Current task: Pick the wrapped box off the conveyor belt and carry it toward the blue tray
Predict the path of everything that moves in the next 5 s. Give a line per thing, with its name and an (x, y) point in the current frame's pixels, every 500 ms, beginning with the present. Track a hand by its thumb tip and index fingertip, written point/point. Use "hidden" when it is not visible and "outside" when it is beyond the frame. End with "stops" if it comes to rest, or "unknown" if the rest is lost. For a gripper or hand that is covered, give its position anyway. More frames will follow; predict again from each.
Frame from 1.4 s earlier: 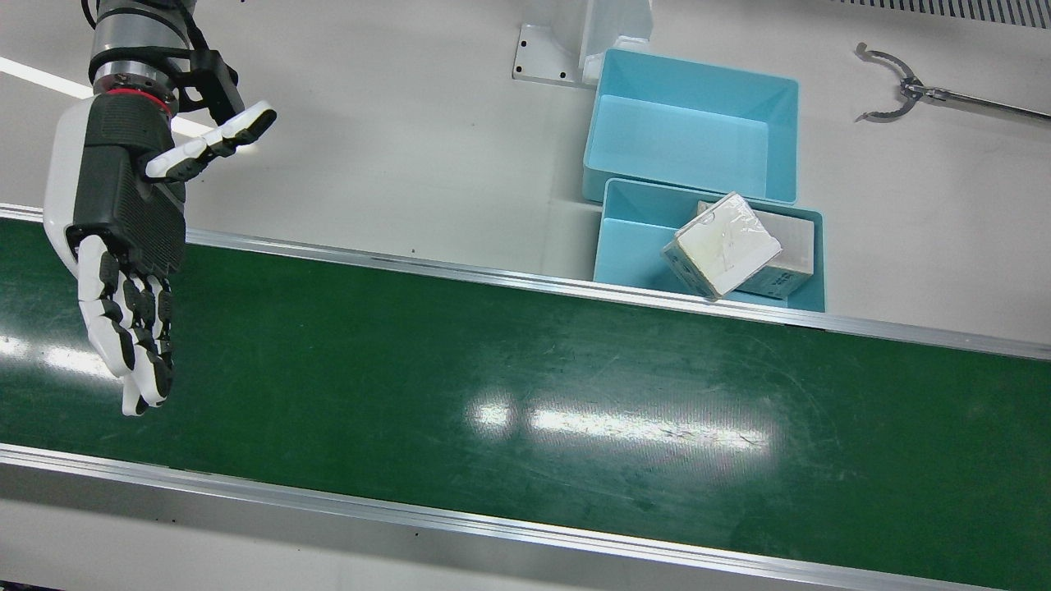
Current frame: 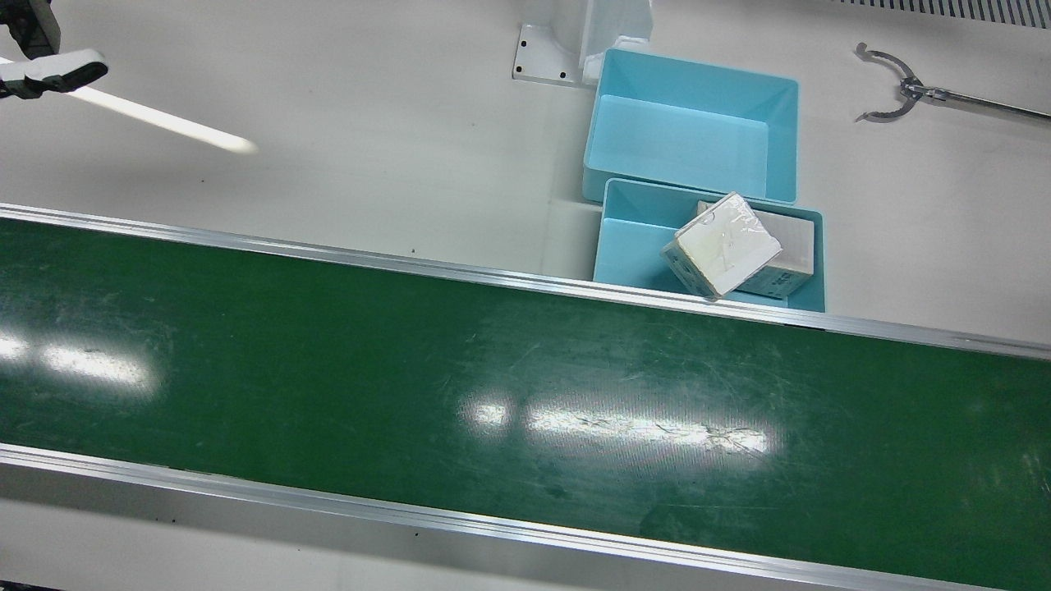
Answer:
white plastic-wrapped box: hidden hidden (1041, 473) (1033, 469) (1019, 464) (1005, 458) (982, 453) (958, 448) (925, 442) (891, 437) (857, 432)
five-fingered robot hand: (105, 66)/(0, 325) (132, 70)/(0, 309) (160, 75)/(0, 292) (160, 95)/(0, 297) (143, 126)/(0, 316) (125, 157)/(0, 336) (107, 165)/(0, 342) (89, 172)/(0, 348) (101, 165)/(0, 352) (114, 158)/(0, 356) (127, 156)/(0, 362)

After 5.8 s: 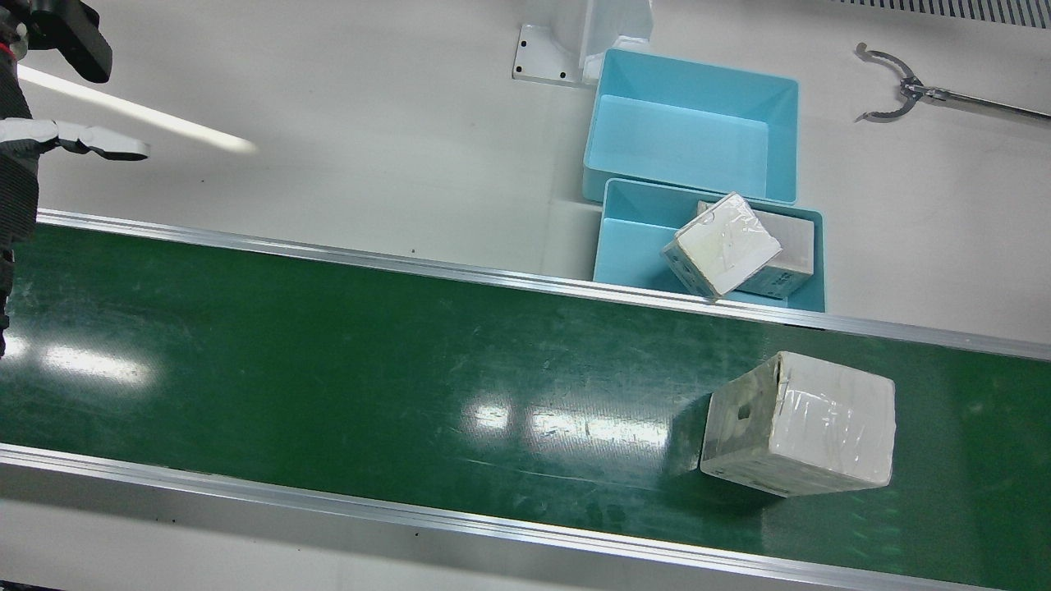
white plastic-wrapped box: (800, 424) (763, 419) (727, 414) (692, 409) (656, 403) (620, 398) (583, 393) (546, 387) (508, 382) (470, 377) (433, 372)
five-fingered robot hand: (148, 151)/(0, 371) (151, 147)/(0, 375) (156, 145)/(0, 381) (164, 150)/(2, 396) (196, 162)/(30, 410) (267, 186)/(99, 423) (339, 211)/(169, 435) (389, 234)/(221, 448) (403, 255)/(242, 463) (413, 262)/(260, 469) (421, 261)/(273, 470)

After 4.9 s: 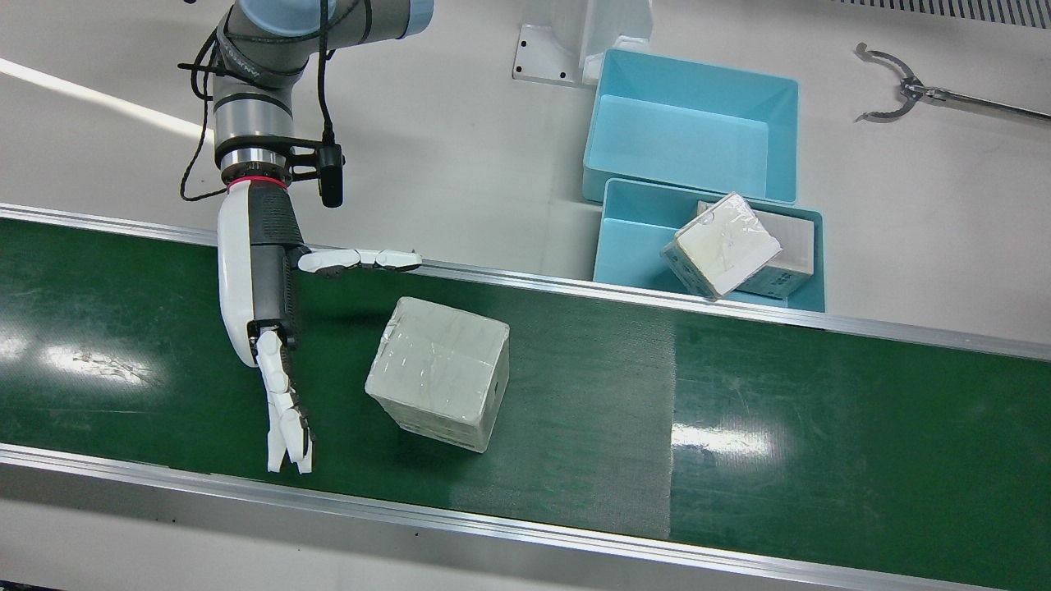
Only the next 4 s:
white plastic-wrapped box: (438, 373) (403, 369) (391, 357) (385, 345) (389, 317) (409, 267) (462, 222) (541, 182) (621, 141)
five-fingered robot hand: (420, 259)/(273, 469) (422, 269)/(278, 475) (418, 271)/(315, 451) (412, 272)/(360, 419) (414, 252)/(383, 376) (429, 196)/(370, 315) (479, 141)/(418, 254) (557, 86)/(512, 191) (634, 30)/(606, 129)

